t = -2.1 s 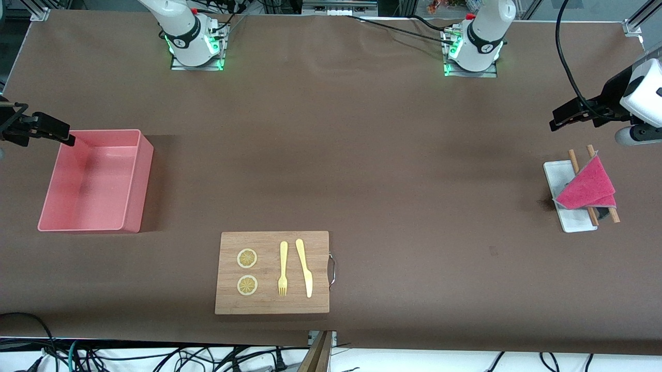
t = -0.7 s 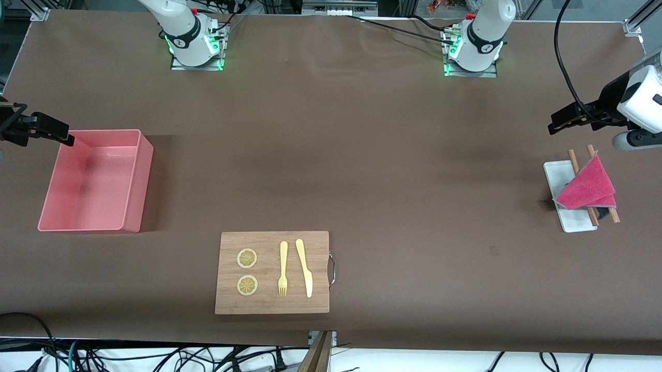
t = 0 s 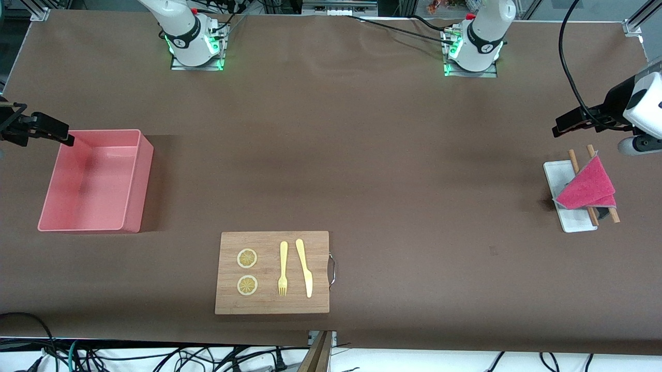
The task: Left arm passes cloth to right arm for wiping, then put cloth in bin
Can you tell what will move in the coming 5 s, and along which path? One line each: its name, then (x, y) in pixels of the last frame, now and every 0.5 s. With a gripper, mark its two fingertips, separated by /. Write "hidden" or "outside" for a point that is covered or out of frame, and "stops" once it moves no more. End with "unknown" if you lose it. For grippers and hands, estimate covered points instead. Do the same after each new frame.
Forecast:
pink cloth: (590, 186) (590, 186) (590, 186) (590, 186) (590, 186) (590, 186) (591, 186) (595, 186) (598, 182) (570, 180) (489, 183)
robot's left gripper: (555, 132)/(594, 127) (567, 152)/(602, 145) (594, 188)/(628, 179) (613, 192)/(643, 181) (601, 192)/(626, 184) (604, 189)/(618, 186) (604, 189)/(611, 187) (609, 189)/(611, 188) (614, 184)/(615, 183) (598, 178)/(600, 178) (498, 176)/(499, 175)
robot's right gripper: (28, 142)/(71, 142) (28, 142)/(71, 142) (29, 142)/(71, 142) (29, 142)/(71, 142) (31, 143)/(73, 142) (29, 142)/(72, 142) (29, 142)/(71, 142) (29, 142)/(71, 142) (36, 145)/(78, 145) (46, 149)/(87, 148) (99, 162)/(135, 166)

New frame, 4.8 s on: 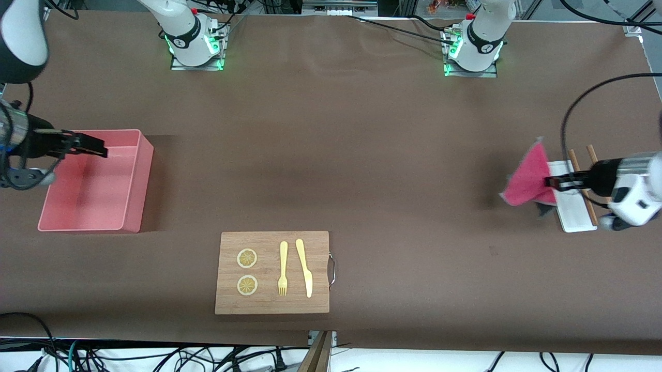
pink cloth: (531, 181) (422, 186) (353, 190) (316, 192) (313, 190) (313, 190) (314, 190) (314, 190) (311, 203) (305, 195) (295, 178)
robot's left gripper: (543, 180)/(545, 180) (436, 185)/(438, 185) (358, 186)/(360, 185) (323, 190)/(324, 189) (321, 190)/(322, 189) (321, 191)/(322, 190) (321, 191)/(322, 190) (322, 191)/(323, 190) (334, 211)/(348, 195) (431, 218)/(449, 193) (487, 179)/(513, 157)
robot's right gripper: (68, 155)/(107, 155) (154, 177)/(186, 185) (220, 188)/(245, 202) (272, 197)/(292, 215) (286, 198)/(302, 219) (298, 198)/(313, 220) (308, 203)/(316, 218) (312, 211)/(312, 212) (303, 218)/(303, 219) (301, 202)/(301, 202) (289, 187)/(290, 188)

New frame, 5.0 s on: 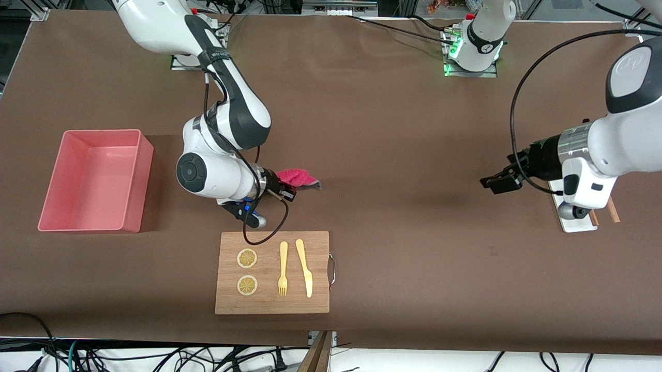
pink cloth: (297, 179) (278, 171) (255, 172) (217, 177) (232, 178) (252, 179) (273, 180) (293, 180) (269, 188) (223, 188) (163, 175)
robot's left gripper: (483, 181)/(508, 159) (537, 156)/(566, 140) (548, 144)/(582, 132) (553, 123)/(591, 112) (558, 127)/(597, 118) (554, 127)/(593, 120) (570, 128)/(610, 121) (559, 126)/(600, 121) (557, 129)/(599, 124) stops
robot's right gripper: (290, 188)/(291, 189) (271, 177)/(272, 177) (240, 181)/(241, 181) (193, 190)/(194, 191) (177, 198)/(178, 198) (224, 205)/(225, 205) (277, 205)/(278, 206) (295, 207)/(296, 208) (252, 209)/(253, 209) (199, 207)/(200, 207) (153, 187)/(154, 187)

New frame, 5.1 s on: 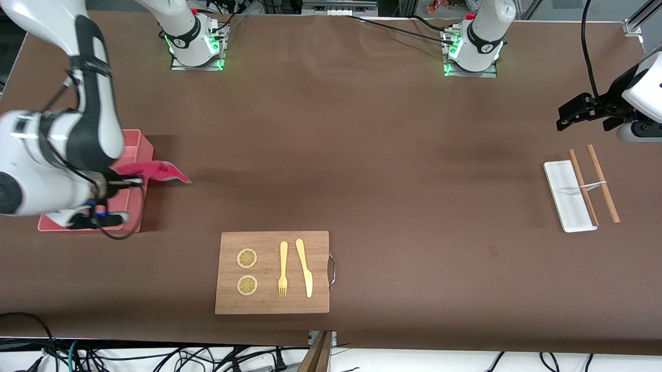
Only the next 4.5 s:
pink cloth: (151, 172) (136, 172) (120, 173) (106, 174) (108, 180) stops
robot's left gripper: (559, 126)/(602, 126) (558, 126)/(601, 126) (555, 126)/(598, 126) (553, 125)/(596, 126) (554, 125)/(597, 126) (554, 125)/(597, 126) (549, 132)/(591, 132) (545, 145)/(586, 145) (560, 148)/(601, 147) unknown
robot's right gripper: (135, 180)/(137, 180) (59, 160)/(61, 160) (68, 167)/(69, 167) (80, 183)/(81, 183) (83, 194)/(95, 192) (39, 186)/(75, 180) (47, 157)/(87, 149) (14, 131)/(62, 122) (21, 121)/(66, 119) unknown

